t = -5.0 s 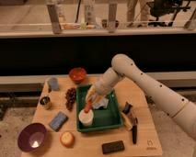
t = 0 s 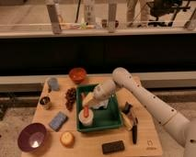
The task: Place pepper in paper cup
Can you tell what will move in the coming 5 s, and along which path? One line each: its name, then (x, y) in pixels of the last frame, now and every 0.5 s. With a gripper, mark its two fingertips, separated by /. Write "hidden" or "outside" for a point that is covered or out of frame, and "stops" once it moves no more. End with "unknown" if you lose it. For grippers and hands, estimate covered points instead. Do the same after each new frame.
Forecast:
red pepper: (85, 106) (85, 99) (82, 101) (80, 103) (81, 101) (81, 100) (80, 101) (82, 104) (83, 107) (84, 109) (85, 116)
robot's right gripper: (86, 103)/(85, 103) (86, 96)/(85, 96) (84, 98)/(83, 98) (81, 101)/(80, 101) (82, 99)/(81, 99) (82, 97)/(81, 97) (81, 98)/(80, 98) (83, 102)/(83, 102) (85, 102)/(81, 106) (87, 100)/(80, 107) (87, 100)/(80, 107)

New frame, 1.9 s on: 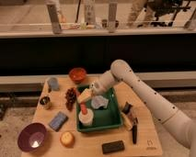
red pepper: (81, 102) (82, 100) (80, 100) (82, 103) (83, 106) (84, 108) (85, 115) (85, 116) stops
robot's right gripper: (82, 99)/(81, 99) (82, 97)/(81, 98) (80, 97)/(80, 98) (83, 101)/(82, 101) (84, 103)/(82, 105) (87, 100)/(80, 107) (87, 100)/(80, 107) (88, 100)/(81, 106) stops

